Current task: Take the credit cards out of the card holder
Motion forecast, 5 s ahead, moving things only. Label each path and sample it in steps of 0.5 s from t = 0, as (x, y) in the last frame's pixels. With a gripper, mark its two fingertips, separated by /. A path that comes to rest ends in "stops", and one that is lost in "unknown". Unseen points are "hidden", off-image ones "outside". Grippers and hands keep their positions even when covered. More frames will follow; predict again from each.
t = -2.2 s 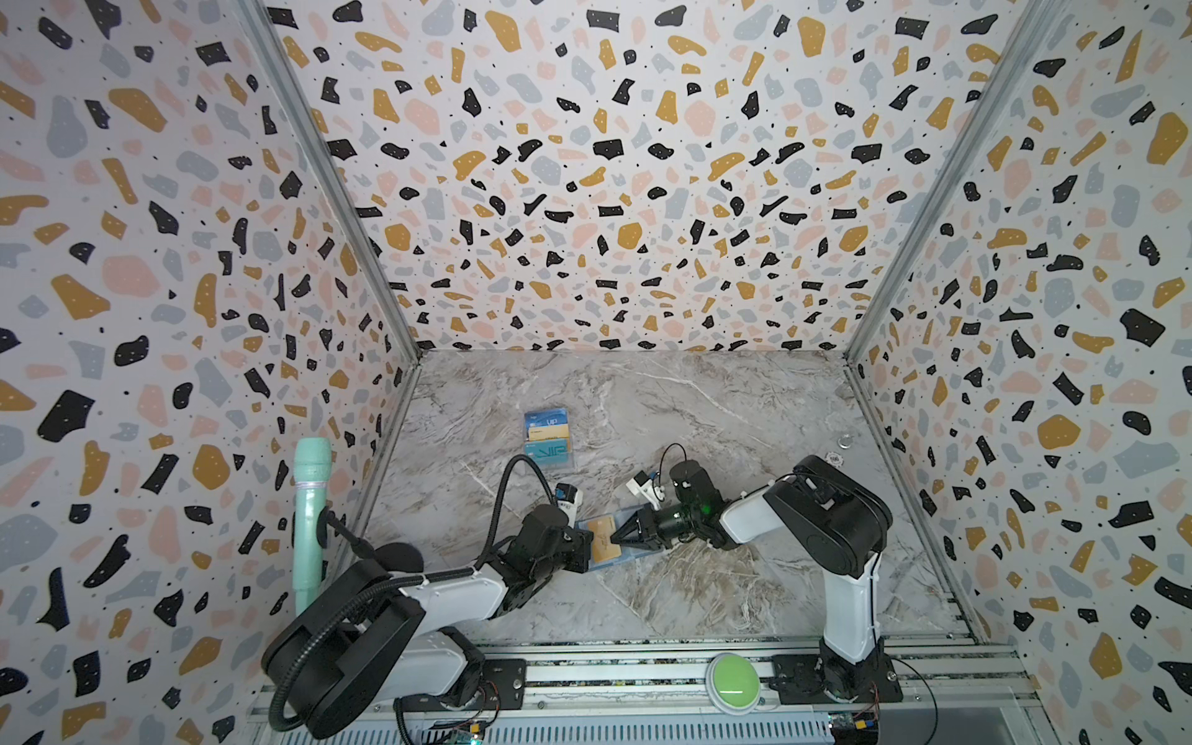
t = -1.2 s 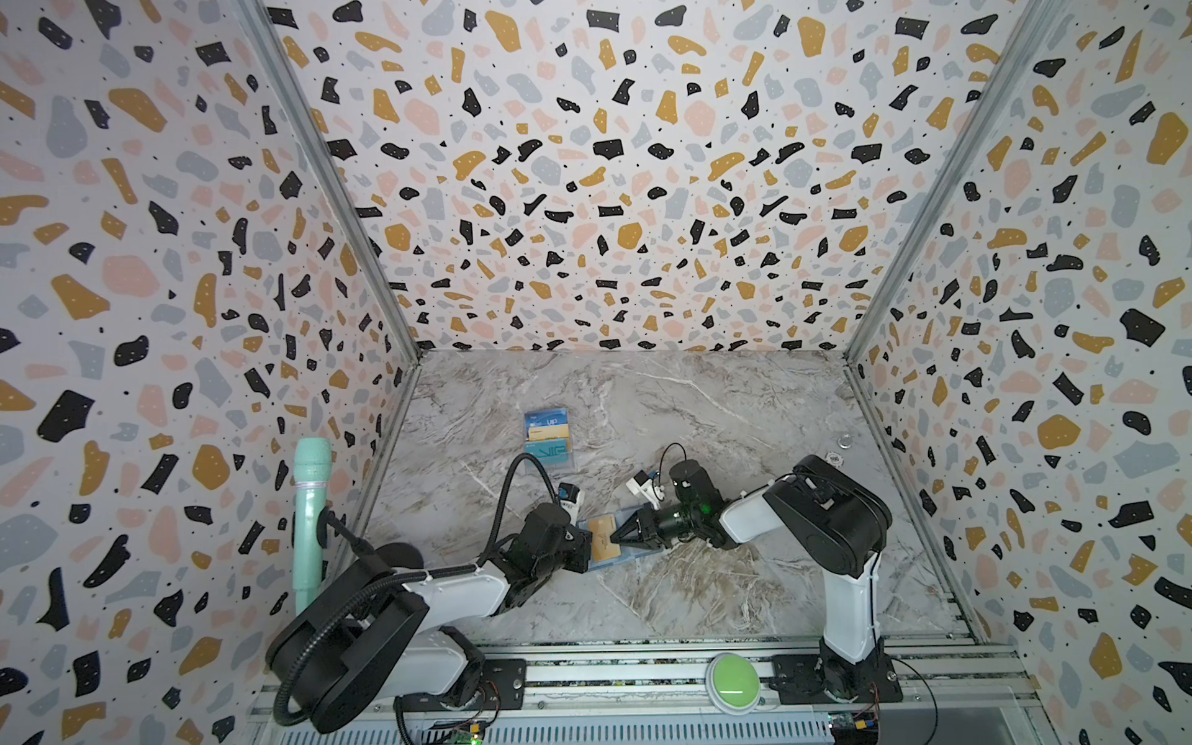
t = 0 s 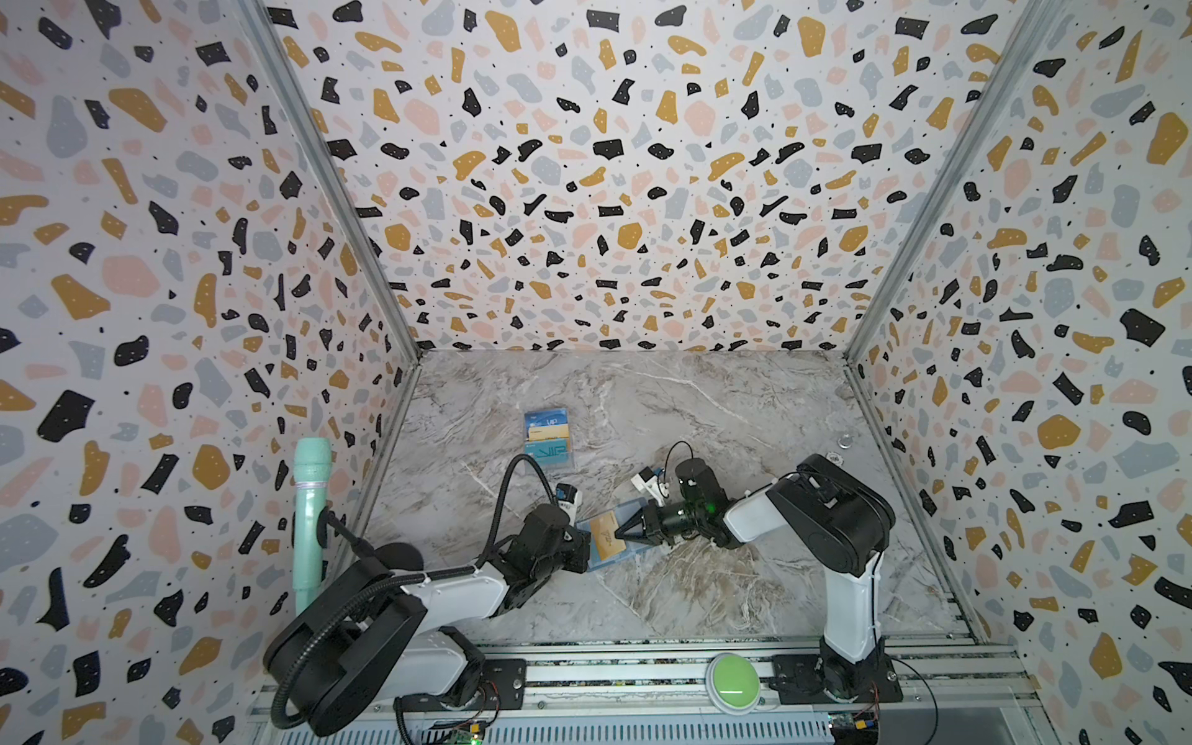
orange credit card: (605, 535) (604, 537) (603, 538) (606, 537) (610, 536) (614, 536) (618, 533) (626, 525) (640, 507) (657, 493) (656, 520)
robot's left gripper: (587, 536)/(588, 536) (587, 536)/(587, 536) (586, 536)/(586, 536) (586, 536)/(586, 537) (585, 536)/(586, 537) (584, 536)/(585, 537) (584, 536)/(585, 536) (584, 537)/(584, 537) (583, 537)/(584, 537) (608, 493)/(625, 503) (632, 500)/(642, 518)
robot's right gripper: (616, 534)/(617, 535) (606, 532)/(613, 536) (599, 527)/(608, 533) (598, 529)/(605, 534) (609, 527)/(613, 532) (616, 529)/(618, 531) (622, 531)/(623, 532) (632, 526)/(632, 526) (643, 507)/(643, 507) (665, 486)/(665, 486) (659, 519)/(659, 519)

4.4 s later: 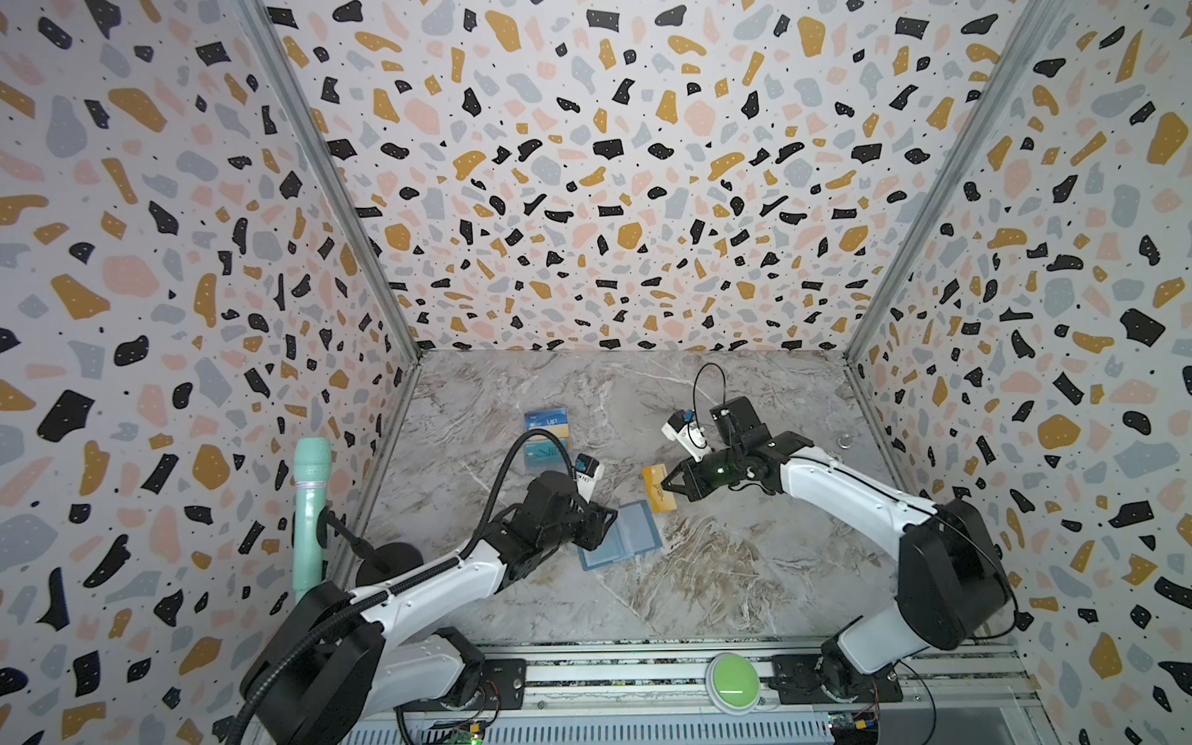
orange credit card: (658, 488) (656, 514) (656, 530) (656, 535) (657, 490) (659, 445) (655, 438) (650, 439) (646, 445) (651, 485) (646, 501)
robot's left gripper: (598, 507)/(616, 515) (630, 493)/(641, 510) (641, 520)/(645, 536) (649, 530)/(650, 530) (652, 478)/(652, 478) (642, 434)/(642, 434) (635, 436)/(635, 436) (632, 437)/(632, 437) (624, 432)/(639, 448) (626, 459)/(637, 482) (634, 484)/(640, 504)
robot's right gripper: (662, 487)/(662, 487) (660, 518)/(660, 517) (659, 530)/(660, 529) (660, 535)/(660, 532) (682, 508)/(694, 479) (678, 477)/(678, 458) (669, 455)/(667, 447) (664, 449)/(664, 449) (662, 449)/(662, 449) (669, 494)/(669, 493) (663, 506)/(663, 506)

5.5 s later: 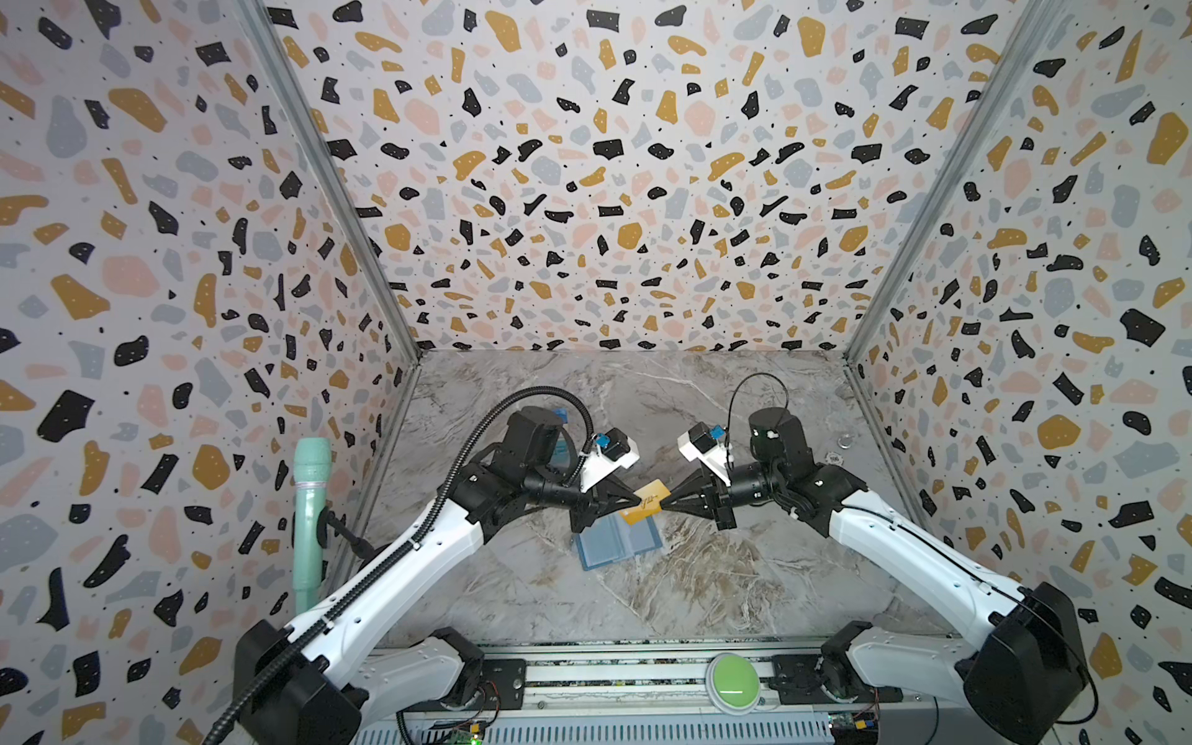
orange credit card: (644, 501) (637, 496) hidden hidden (548, 429) stops
robot's left gripper: (640, 500)/(640, 502) (634, 496)/(635, 496) (584, 459)/(584, 460) (551, 432)/(551, 432) (548, 429)/(548, 429) (550, 426)/(550, 426) (550, 429)/(550, 430) (548, 427)/(549, 433) (548, 426)/(550, 434) (540, 388)/(550, 405) (527, 356)/(546, 370)
robot's right gripper: (661, 505)/(661, 504) (666, 497)/(672, 470) (685, 472)/(703, 453) (690, 472)/(710, 459) (691, 472)/(711, 459) (691, 472)/(711, 459) (691, 471)/(712, 459) (691, 471)/(712, 459) (691, 471)/(712, 459) (692, 470)/(714, 458) (698, 466)/(725, 455)

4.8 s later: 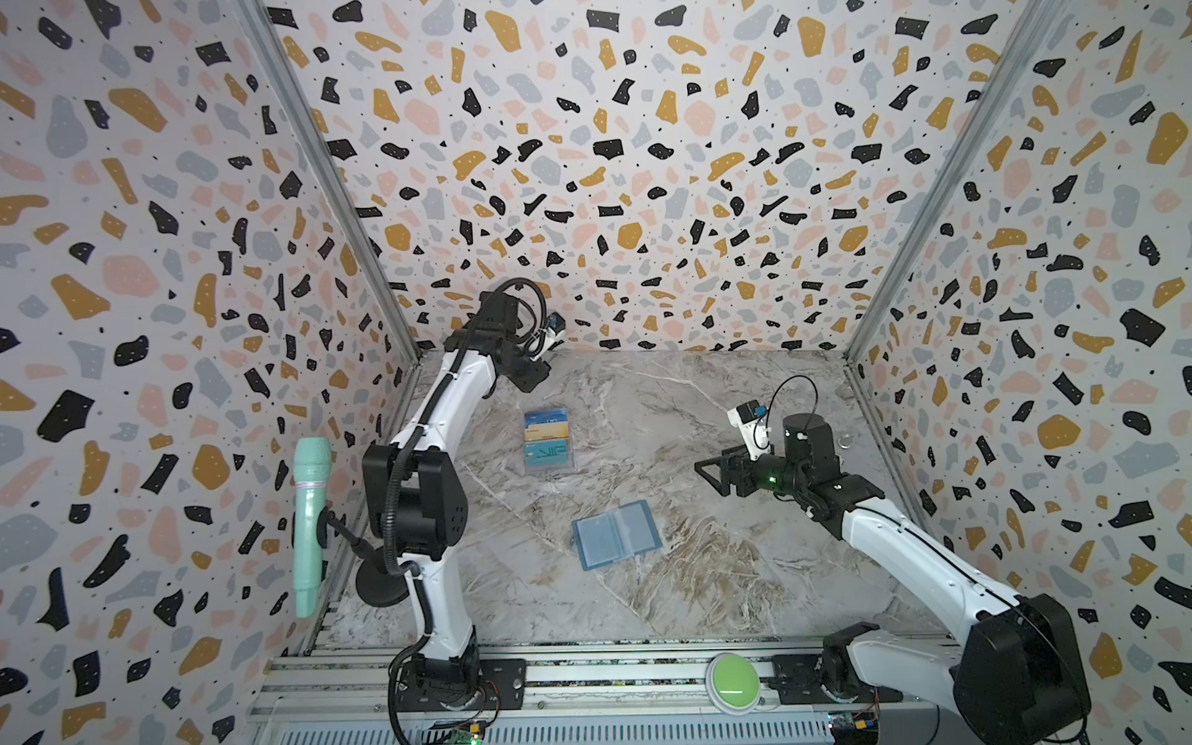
robot's left gripper: (534, 360)/(549, 376) (511, 377)/(542, 390) (528, 469)/(559, 476) (578, 518)/(605, 523) (572, 539)/(592, 540) (549, 542)/(570, 541) stops
robot's right gripper: (696, 466)/(722, 455) (692, 474)/(721, 459) (657, 495)/(688, 474) (656, 486)/(688, 467) (652, 495)/(683, 476) (613, 520)/(640, 499) (585, 535)/(612, 514) (594, 541)/(618, 522) (604, 535)/(623, 520) (615, 529)/(627, 520) (595, 545)/(618, 522)

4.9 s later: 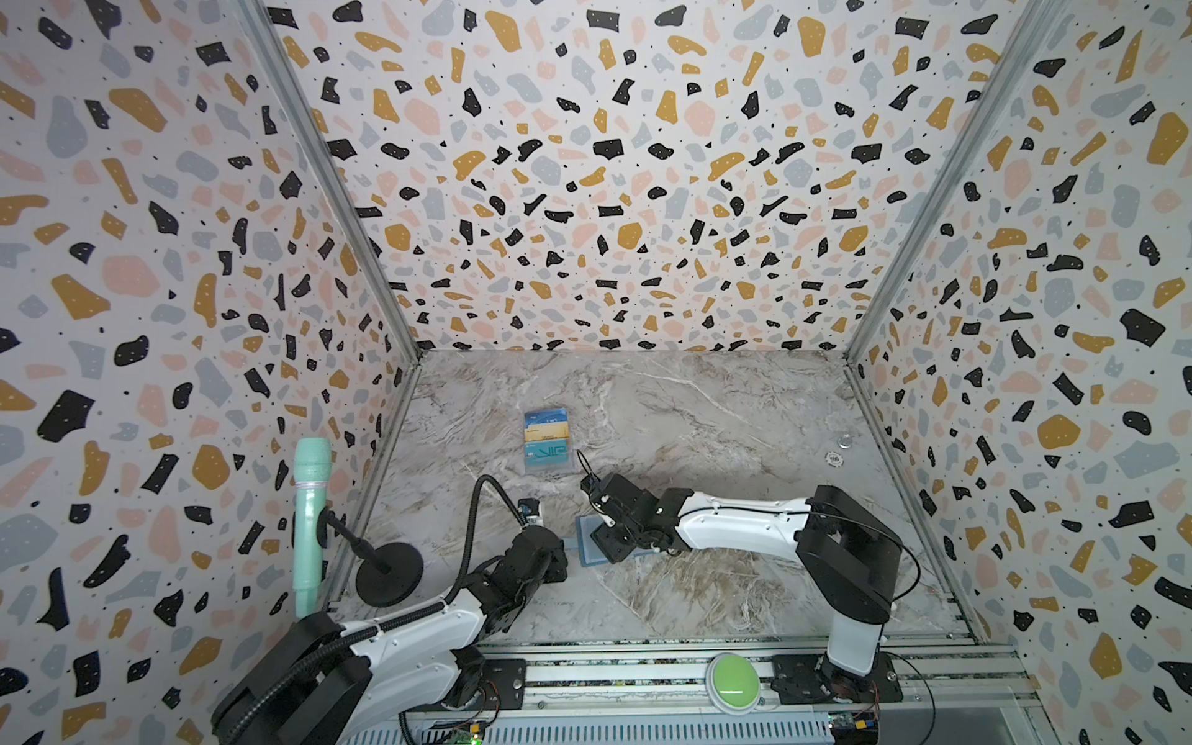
robot's left gripper: (545, 545)/(561, 543) (544, 545)/(560, 543) (543, 545)/(559, 543) (556, 525)/(569, 524) (570, 531)/(576, 530) (561, 536)/(566, 536) stops

